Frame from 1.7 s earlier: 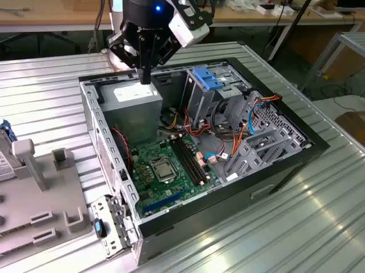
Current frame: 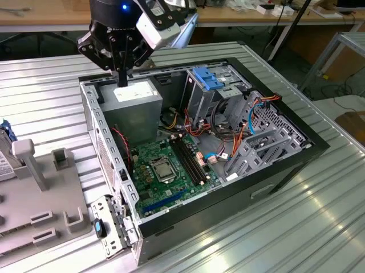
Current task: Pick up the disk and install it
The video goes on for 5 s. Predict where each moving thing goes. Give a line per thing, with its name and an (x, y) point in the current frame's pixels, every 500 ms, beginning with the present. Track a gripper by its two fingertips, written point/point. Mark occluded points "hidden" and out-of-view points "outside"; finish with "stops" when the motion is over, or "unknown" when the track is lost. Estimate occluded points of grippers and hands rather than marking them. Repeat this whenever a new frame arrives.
gripper: (122, 85)/(122, 85) (118, 85)/(117, 85) (114, 86)/(114, 86) (110, 87)/(110, 87) (105, 88)/(104, 88) (101, 88)/(101, 88) (97, 89)/(97, 89) (94, 89)/(93, 89) (90, 90)/(89, 90) (86, 91)/(86, 91) (83, 91)/(82, 91)

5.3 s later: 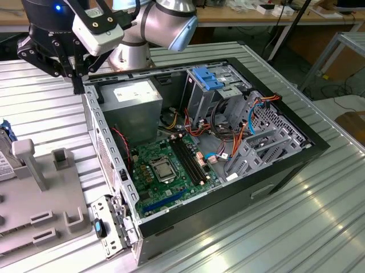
gripper: (80, 92)/(79, 92) (76, 92)/(76, 93) (72, 93)/(71, 93) (68, 94)/(68, 94) (63, 95)/(63, 95) (58, 96)/(58, 96) (54, 96)/(54, 96) (49, 97)/(48, 97) (44, 98)/(43, 98) (38, 99)/(38, 99) (32, 100)/(31, 100)

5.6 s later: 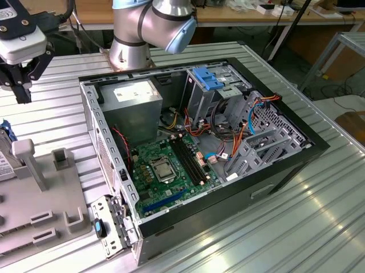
gripper: (25, 101)/(24, 101) (18, 103)/(17, 103) (11, 104)/(10, 104) (4, 105)/(4, 105) outside outside outside outside outside outside outside

